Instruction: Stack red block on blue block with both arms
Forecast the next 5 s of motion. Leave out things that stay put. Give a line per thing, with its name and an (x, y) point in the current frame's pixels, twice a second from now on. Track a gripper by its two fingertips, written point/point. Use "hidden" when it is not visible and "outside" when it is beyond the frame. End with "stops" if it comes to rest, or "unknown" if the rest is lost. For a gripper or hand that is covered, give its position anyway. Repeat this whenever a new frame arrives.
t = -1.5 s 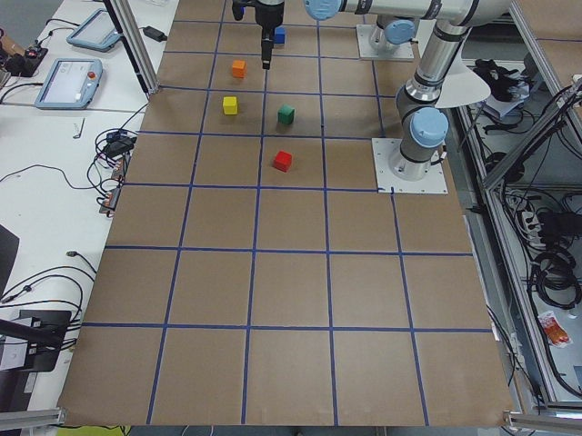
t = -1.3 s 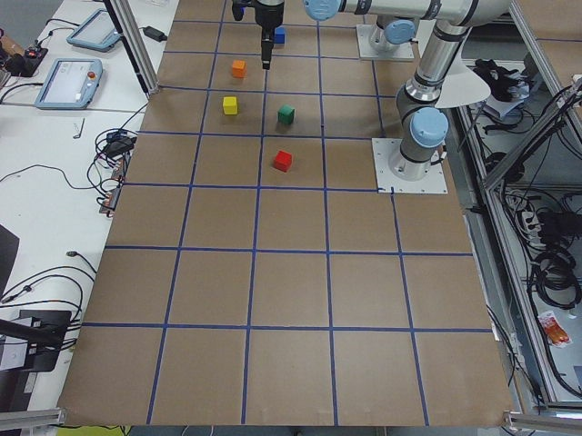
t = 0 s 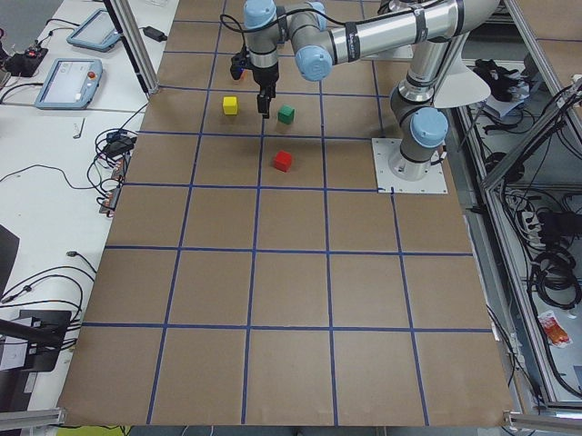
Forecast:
red block: (283, 161) (283, 161) (283, 161) (282, 160) (281, 157) (275, 126) (270, 94) (267, 81) (266, 83) stops
robot's left gripper: (266, 114)/(272, 95) (277, 149)/(284, 131) (281, 165)/(288, 146) (279, 168)/(287, 151) (277, 158)/(281, 147) (267, 112)/(269, 101) (267, 84)/(268, 74) (270, 86)/(271, 76) (265, 88)/(268, 73) (252, 84)/(255, 67) (251, 73)/(257, 56)

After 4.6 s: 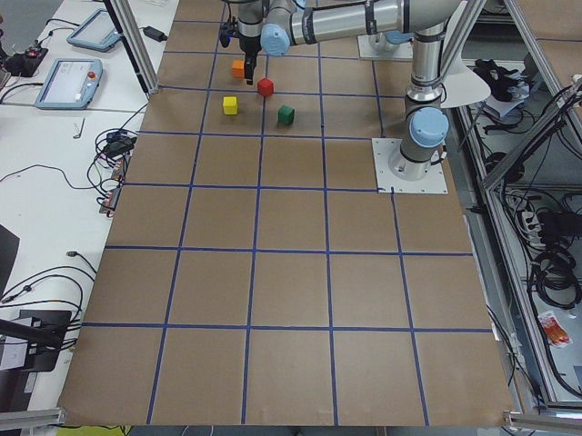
red block: (265, 87) (265, 87) (265, 87) (265, 87) (265, 87) (265, 87) (265, 87) (265, 87) (265, 87) (264, 75) (263, 61)
robot's left gripper: (251, 83)/(255, 66) (252, 66)/(258, 48) (256, 63)/(264, 46) stops
robot's right gripper: outside outside (276, 13)/(280, 1) (267, 41)/(278, 31) (263, 63)/(276, 53) (261, 76)/(274, 66) (260, 82)/(272, 71) (262, 85)/(274, 74) (263, 88)/(275, 77) (266, 89)/(273, 83) (265, 80)/(272, 74)

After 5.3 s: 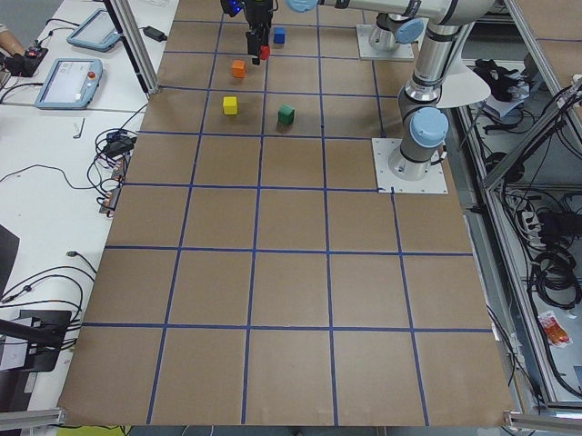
red block: (262, 52) hidden (271, 2) (273, 7) (275, 15) (277, 21) (278, 24) stops
robot's right gripper: (263, 54)/(269, 47) (268, 13)/(271, 6) outside (278, 7)/(279, 0) (281, 18)/(281, 12) (283, 21)/(283, 14) (285, 23)/(285, 17) (286, 24)/(286, 17) (285, 24)/(286, 17) (285, 24)/(285, 14) (282, 8)/outside

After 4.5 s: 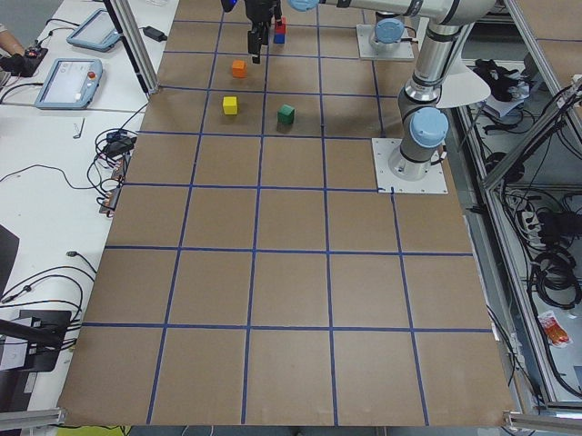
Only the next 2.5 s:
robot's right gripper: (285, 24)/(285, 14) (282, 8)/outside outside outside outside outside

